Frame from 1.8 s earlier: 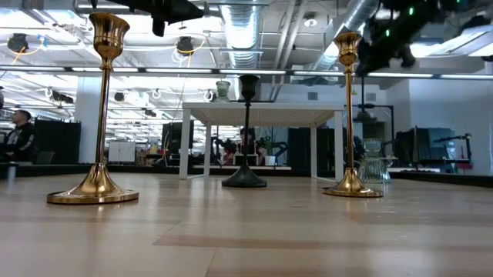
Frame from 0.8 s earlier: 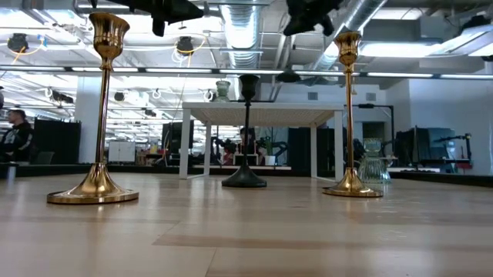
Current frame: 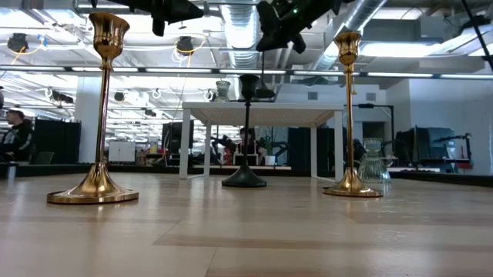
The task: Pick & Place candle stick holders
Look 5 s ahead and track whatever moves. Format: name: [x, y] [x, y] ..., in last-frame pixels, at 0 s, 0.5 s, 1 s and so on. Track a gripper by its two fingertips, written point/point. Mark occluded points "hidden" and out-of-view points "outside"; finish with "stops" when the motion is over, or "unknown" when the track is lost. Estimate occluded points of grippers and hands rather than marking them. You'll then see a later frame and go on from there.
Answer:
robot's right gripper: [257, 49]/[257, 49] [251, 63]/[251, 64] [255, 66]/[255, 67] [255, 67]/[255, 68] [255, 67]/[255, 67] [254, 67]/[255, 68] [254, 68]/[256, 68] [253, 67]/[257, 69] [251, 68]/[261, 74] [254, 66]/[264, 74] [263, 47]/[272, 56]

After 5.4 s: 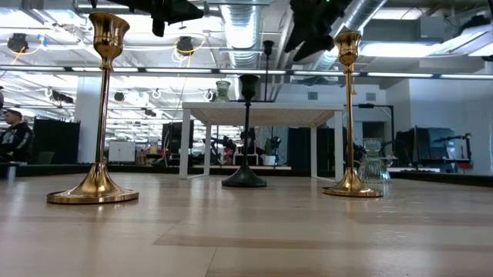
robot's right gripper: [285, 52]/[293, 61] [283, 46]/[289, 55] [280, 41]/[287, 52] [301, 41]/[309, 55] [345, 22]/[349, 40] outside/[369, 0] outside outside [391, 22]/[386, 33] [396, 17]/[395, 21] [395, 46]/[395, 52]

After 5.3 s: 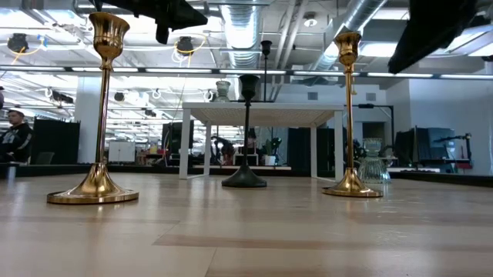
gold candlestick holder: [350, 115] [350, 115] [351, 115] [351, 114] [352, 114] [354, 96] [343, 51] [322, 17] [300, 12] [299, 36] [299, 64]
robot's right gripper: [390, 69]/[390, 74] [374, 106]/[376, 109] [346, 103]/[352, 109] [326, 96]/[333, 102] [330, 100]/[331, 101] [337, 94]/[338, 94] [330, 30]/[330, 30] outside outside [296, 27]/[296, 27] [291, 60]/[291, 60]

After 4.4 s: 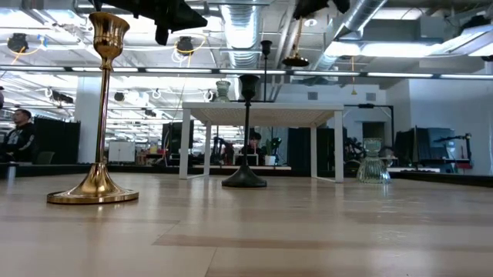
gold candlestick holder: [300, 30] [299, 62] [299, 73] [298, 77] stops
robot's right gripper: [295, 19]/[295, 19] [293, 53]/[293, 53] [291, 73]/[291, 73] [292, 75]/[292, 75] [293, 76]/[293, 76] [292, 79]/[292, 79] [293, 79]/[293, 79] [292, 79]/[294, 80] [296, 83]/[298, 83] [294, 82]/[300, 84] [304, 85]/[313, 88]

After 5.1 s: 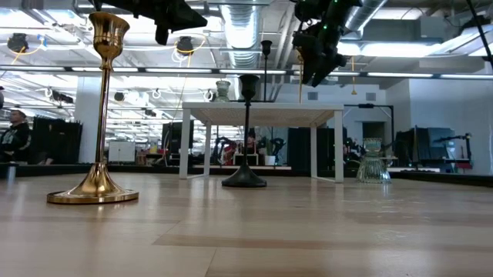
robot's right gripper: [305, 85]/[313, 88] [311, 65]/[317, 68] [338, 49]/[342, 53] [360, 27]/[360, 27] [384, 6]/[384, 6] [386, 1]/[386, 1] [373, 37]/[373, 37] [387, 62]/[387, 62] [384, 111]/[384, 111] [369, 122]/[369, 122] [375, 132]/[375, 132]

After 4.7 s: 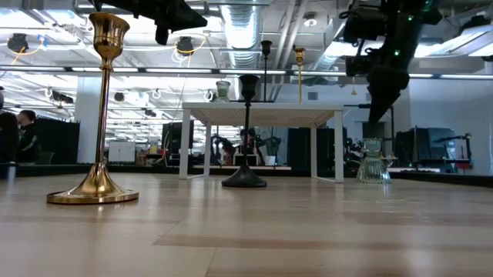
robot's right gripper: [370, 126]/[370, 126] [375, 132]/[375, 132] [364, 116]/[364, 116] [382, 125]/[382, 125] [392, 144]/[392, 144] [388, 150]/[388, 150] [384, 150]/[391, 153] [375, 144]/[393, 153] [374, 157]/[399, 167] [360, 153]/[384, 163] [354, 153]/[378, 161]

